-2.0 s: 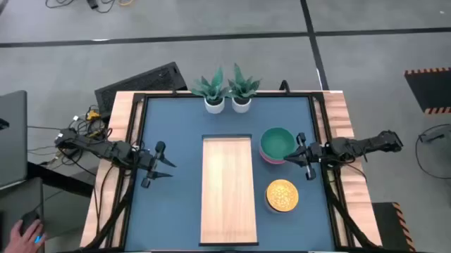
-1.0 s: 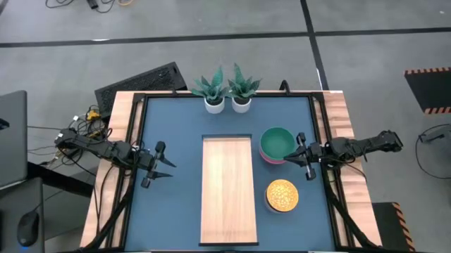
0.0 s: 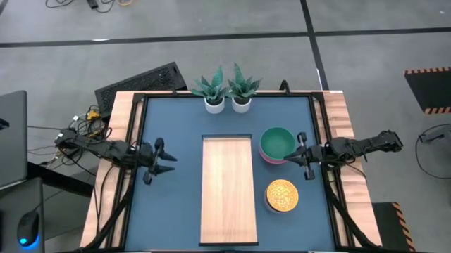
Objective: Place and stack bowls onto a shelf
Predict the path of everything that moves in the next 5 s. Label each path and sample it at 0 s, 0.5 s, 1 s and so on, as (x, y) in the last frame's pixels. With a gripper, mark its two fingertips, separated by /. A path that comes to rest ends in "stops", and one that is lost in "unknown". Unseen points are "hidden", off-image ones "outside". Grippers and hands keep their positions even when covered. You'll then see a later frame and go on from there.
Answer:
robot's left gripper: (176, 161)/(174, 168) (176, 155)/(175, 159) (174, 139)/(174, 140) (171, 133)/(170, 133) (160, 120)/(157, 120) (160, 112)/(159, 112) (162, 112)/(161, 112) (165, 116)/(164, 116) stops
robot's right gripper: (284, 159)/(283, 158) (283, 158)/(283, 157) (285, 158)/(285, 157) (287, 153)/(287, 152) (298, 126)/(298, 126) (300, 117)/(300, 116) (294, 121)/(296, 120) (287, 126)/(294, 121) (287, 136)/(293, 132) (289, 137)/(293, 135) (291, 136)/(291, 136)

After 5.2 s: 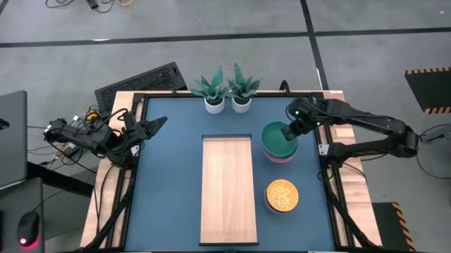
green bowl: (279, 140) (268, 132) (243, 149) (234, 154) (231, 154) stops
robot's right gripper: (289, 132)/(290, 132) (275, 124)/(276, 124) (250, 134)/(250, 134) (242, 140)/(242, 140) (237, 140)/(237, 139) (234, 141)/(236, 137) (250, 133)/(254, 126) (285, 130)/(292, 126) (296, 140)/(303, 137) (292, 140)/(297, 138) (292, 137)/(292, 137)

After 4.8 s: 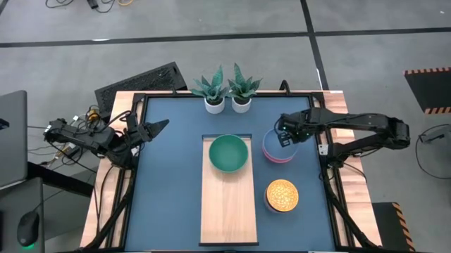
blue bowl: (280, 144) (275, 137) (264, 123) (244, 132) (237, 144) (234, 149) stops
robot's right gripper: (294, 139)/(295, 139) (290, 132)/(291, 132) (278, 113)/(279, 113) (252, 119)/(252, 119) (245, 132)/(246, 132) (242, 137)/(242, 136) (241, 137)/(241, 137) (240, 138)/(241, 136) (238, 137)/(240, 134) (237, 128)/(241, 123) (269, 130)/(275, 125)

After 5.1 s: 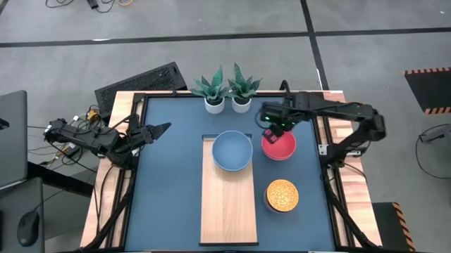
robot's right gripper: (277, 131)/(283, 126) (289, 144)/(295, 141) (288, 142)/(294, 139) (286, 138)/(291, 135) (288, 140)/(290, 139) (288, 135)/(289, 135) (287, 135)/(289, 134) (286, 135)/(288, 134) (286, 136)/(290, 134) (287, 134)/(291, 132) (291, 133)/(291, 133)

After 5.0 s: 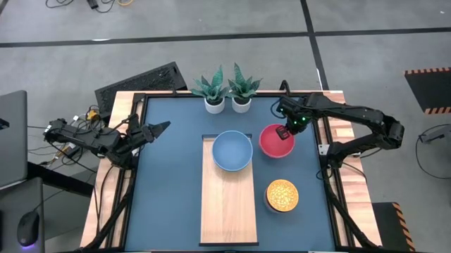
red bowl: (277, 141) (274, 124) (258, 131) (244, 140) (237, 148) stops
robot's right gripper: (291, 133)/(291, 133) (289, 117)/(289, 116) (272, 107)/(272, 107) (253, 126)/(254, 126) (244, 134)/(244, 133) (243, 136)/(244, 134) (242, 129)/(244, 126) (250, 115)/(251, 113) (282, 106)/(285, 103) (280, 131)/(287, 126) (282, 131)/(284, 130)

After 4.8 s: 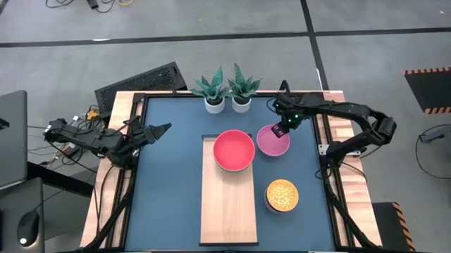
pink bowl: (273, 141) (272, 138) (268, 117) (251, 114) (242, 140) (237, 147) (235, 148) stops
robot's right gripper: (281, 132)/(286, 129) (282, 132)/(282, 132) (280, 109)/(281, 109) (263, 101)/(263, 101) (251, 124)/(251, 124) (245, 131)/(246, 130) (243, 133)/(244, 131) (242, 128)/(244, 125) (238, 137)/(238, 137) (238, 129)/(238, 128) (243, 127)/(243, 126)

